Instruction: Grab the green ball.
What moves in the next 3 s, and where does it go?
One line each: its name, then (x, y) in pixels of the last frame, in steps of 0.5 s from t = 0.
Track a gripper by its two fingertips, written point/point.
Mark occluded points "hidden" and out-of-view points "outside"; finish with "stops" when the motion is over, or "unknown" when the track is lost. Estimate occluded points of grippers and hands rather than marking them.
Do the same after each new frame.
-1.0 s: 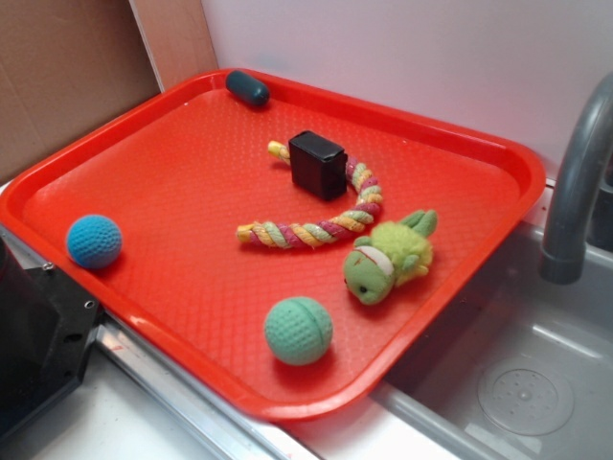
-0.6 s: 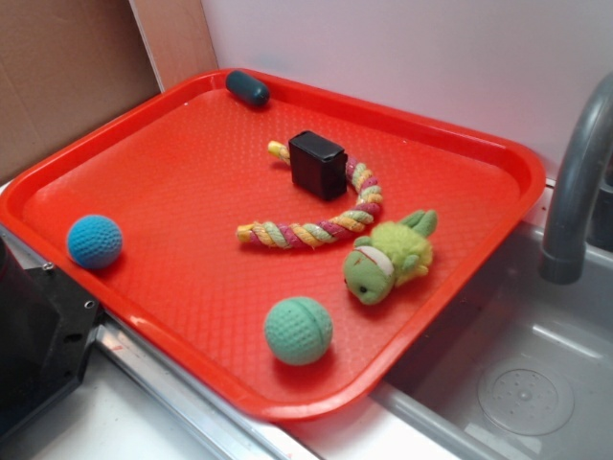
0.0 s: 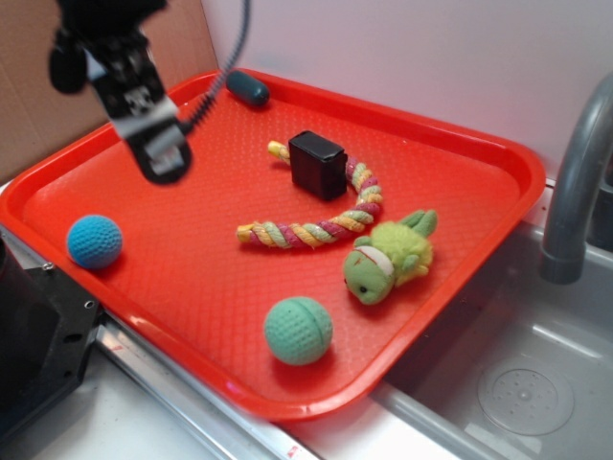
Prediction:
green dimpled ball: (298, 331) (301, 332) (319, 340) (337, 347) (335, 340) (237, 157) (119, 13)
green plush toy: (389, 258) (390, 258) (396, 257) stops
robot's right gripper: (145, 129)/(174, 173) (238, 240)/(250, 301) (302, 314)/(282, 391) (353, 336)/(330, 399) (339, 332)/(327, 373) (239, 161)/(244, 185) (117, 21)/(139, 28)

